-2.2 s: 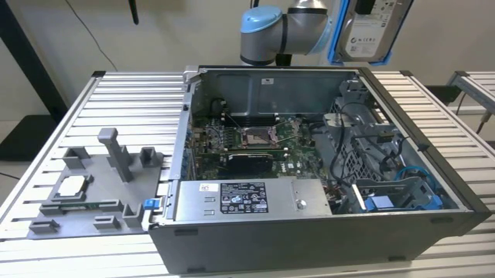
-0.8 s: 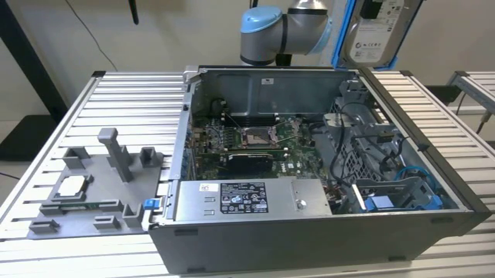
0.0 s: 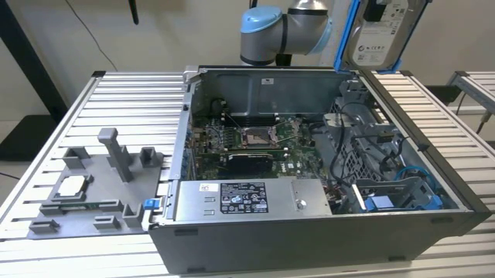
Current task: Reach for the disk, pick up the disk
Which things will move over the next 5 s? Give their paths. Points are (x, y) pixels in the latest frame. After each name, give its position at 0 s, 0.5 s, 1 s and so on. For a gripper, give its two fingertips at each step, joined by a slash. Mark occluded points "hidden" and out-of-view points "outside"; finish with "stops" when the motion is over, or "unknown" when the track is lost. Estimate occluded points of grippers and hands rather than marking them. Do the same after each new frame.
hard disk in blue caddy: (382, 28) (384, 29) (386, 31) (388, 33) (392, 36) (394, 39) (398, 42) (402, 45) (406, 48) (410, 52) (414, 56)
gripper: (391, 26)/(391, 26) (394, 28)/(394, 28) (396, 31)/(396, 31) (399, 33)/(399, 33) (401, 35)/(401, 35) (405, 38)/(405, 38) (408, 41)/(408, 41) (412, 45)/(412, 45) (417, 49)/(417, 49) (421, 54)/(421, 54) (426, 58)/(426, 58)

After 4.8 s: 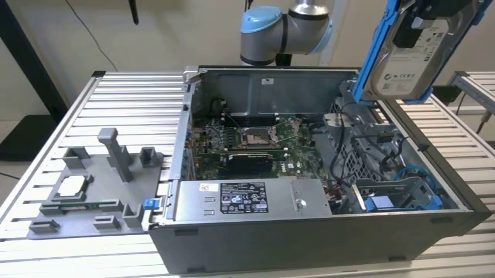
hard disk in blue caddy: (413, 54) (416, 59) (418, 64) (421, 69) (423, 74) (422, 77) (422, 79) (421, 82) (420, 85) (419, 89) (418, 95)
gripper: (424, 56)/(424, 56) (429, 61)/(429, 61) (433, 65)/(433, 65) (436, 72)/(436, 72) (435, 79)/(435, 79) (434, 85)/(434, 85) (433, 86)/(433, 86) (433, 86)/(433, 86) (432, 89)/(432, 89) (429, 94)/(429, 94) (427, 99)/(427, 99)

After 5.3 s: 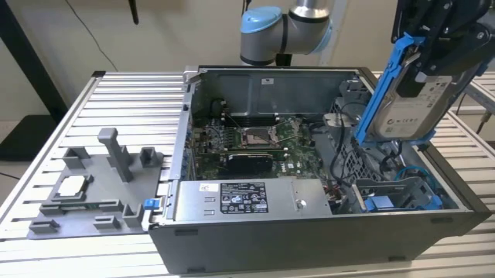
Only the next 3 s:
hard disk in blue caddy: (417, 98) (422, 107) (429, 119) (433, 129) (437, 140) (438, 148) (436, 154)
gripper: (426, 102)/(426, 102) (432, 111)/(432, 111) (440, 122)/(440, 122) (443, 132)/(443, 132) (446, 142)/(446, 142) (447, 151)/(447, 151) (444, 156)/(444, 156)

